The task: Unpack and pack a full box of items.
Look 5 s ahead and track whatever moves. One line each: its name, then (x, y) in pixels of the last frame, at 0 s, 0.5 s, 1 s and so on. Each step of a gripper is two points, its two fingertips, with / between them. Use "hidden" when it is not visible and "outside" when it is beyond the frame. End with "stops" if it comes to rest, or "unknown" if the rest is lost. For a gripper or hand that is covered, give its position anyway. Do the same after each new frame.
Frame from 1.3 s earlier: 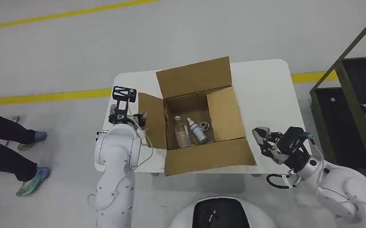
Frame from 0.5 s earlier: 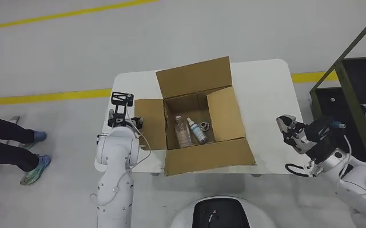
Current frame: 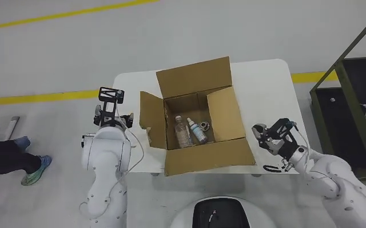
robot's left gripper: (95, 110)/(135, 115) (119, 99)/(161, 111) (180, 111)/(215, 124) (187, 116)/(220, 126) (206, 121)/(230, 111) (202, 118)/(225, 107) (191, 120)/(213, 107) (200, 129)/(220, 113) (209, 128)/(225, 109) (219, 124)/(232, 101) (243, 130)/(264, 112)
robot's right gripper: (252, 128)/(252, 127) (235, 138)/(235, 138) (258, 135)/(258, 135) (273, 140)/(273, 140) (275, 141)/(275, 141) (275, 142)/(275, 141) (271, 141)/(271, 141) (270, 141)/(270, 141) (258, 141)/(258, 141) (262, 139)/(269, 134) (272, 143)/(300, 128)

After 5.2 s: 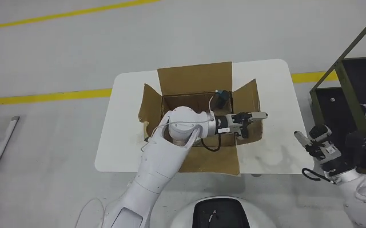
brown cardboard box: (197, 119) (198, 119) (198, 119) (198, 119) (197, 119) (197, 119) (197, 120) (195, 121) (201, 122) (207, 122) (208, 123)
white spray bottle: hidden hidden hidden hidden hidden (192, 132) (191, 132) (189, 133) (193, 132) (199, 132) (200, 132)
round metal flange: hidden hidden hidden hidden hidden (200, 127) (199, 128) (197, 129) (201, 129) (207, 129) (208, 129)
robot's left gripper: (246, 132)/(267, 114) (245, 136)/(267, 119) (243, 138)/(266, 121) (235, 129)/(256, 111) (201, 111)/(220, 95) (184, 109)/(204, 95) (173, 112)/(198, 102) (168, 116)/(195, 107) (170, 118)/(196, 108) (171, 118)/(197, 109) (176, 120)/(206, 119)
robot's right gripper: (294, 134)/(317, 127) (294, 117)/(300, 115) (269, 116)/(276, 114) (266, 117)/(266, 117) (270, 117)/(270, 117) (276, 113)/(278, 112) (257, 109)/(275, 98) (252, 112)/(253, 112) (261, 115)/(261, 115) (269, 115)/(270, 114) (269, 114)/(271, 113)

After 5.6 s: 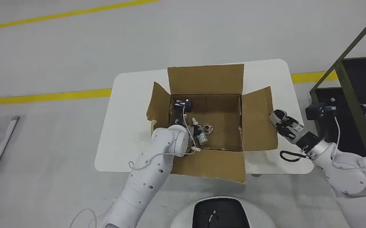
clear plastic bottle: (184, 132) (184, 132) hidden hidden hidden hidden hidden hidden (185, 131) (174, 119) (162, 107)
robot's left gripper: (175, 124)/(205, 129) (175, 124)/(205, 129) (168, 124)/(197, 129) (169, 123)/(198, 128) (173, 125)/(190, 129) (172, 126)/(193, 131) (173, 129)/(193, 134) (176, 130)/(191, 133) (181, 124)/(197, 127) (181, 112)/(200, 115) (156, 103)/(175, 103)
robot's right gripper: (269, 114)/(269, 114) (270, 114)/(270, 113) (271, 114)/(272, 114) (271, 115)/(272, 115) (272, 114)/(272, 114) (272, 114)/(272, 114) (271, 115)/(271, 115) (271, 115)/(271, 115) (272, 113)/(272, 113) (275, 109)/(275, 109) (280, 108)/(280, 108)

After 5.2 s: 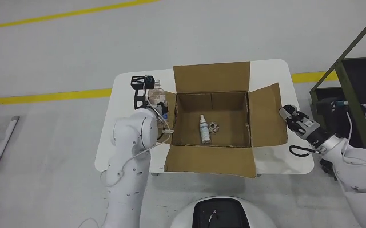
clear plastic bottle: (158, 103) (143, 108) (129, 112) (128, 122) (131, 132) (137, 138) (141, 142) stops
robot's left gripper: (148, 104)/(168, 103) (129, 90)/(149, 86) (109, 106)/(129, 104) (122, 124)/(140, 125) (123, 126)/(141, 127) (129, 135)/(145, 138) (133, 139)/(148, 142) (125, 136)/(154, 143) (113, 129)/(146, 133) (109, 127)/(143, 128) (109, 127)/(143, 128)
robot's right gripper: (279, 109)/(279, 109) (278, 108)/(286, 105) (289, 109)/(312, 94) (272, 112)/(299, 91) (275, 111)/(301, 92) (275, 114)/(301, 95) (272, 113)/(296, 91) (266, 111)/(290, 92) (239, 109)/(256, 99) (232, 109)/(233, 109) (223, 114)/(223, 114)

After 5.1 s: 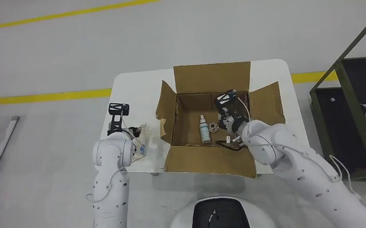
white spray bottle: (204, 129) (204, 129) (204, 129) (204, 129) (204, 129) hidden hidden hidden hidden (206, 106) (217, 97)
robot's right gripper: (219, 115)/(219, 114) (215, 113)/(215, 113) (209, 115)/(209, 115) (199, 120)/(203, 118) (195, 125)/(209, 119) (194, 131)/(207, 124) (191, 133)/(209, 123) (190, 136)/(209, 125) (195, 129)/(200, 126) (194, 105)/(199, 104) (209, 96)/(211, 96)

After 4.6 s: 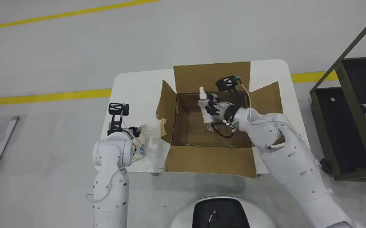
white spray bottle: (206, 106) (220, 95) (233, 84) (268, 105) (299, 130) (291, 135) (282, 140) (278, 142) (277, 143) hidden hidden
robot's right gripper: (200, 102)/(205, 100) (209, 95)/(211, 95) (218, 83)/(220, 82) (311, 78)/(317, 79) (293, 128)/(300, 129) (276, 135)/(282, 135) (268, 135)/(290, 136) (327, 89)/(351, 94) (246, 86)/(246, 85) (213, 112)/(213, 112) (211, 115)/(211, 115)

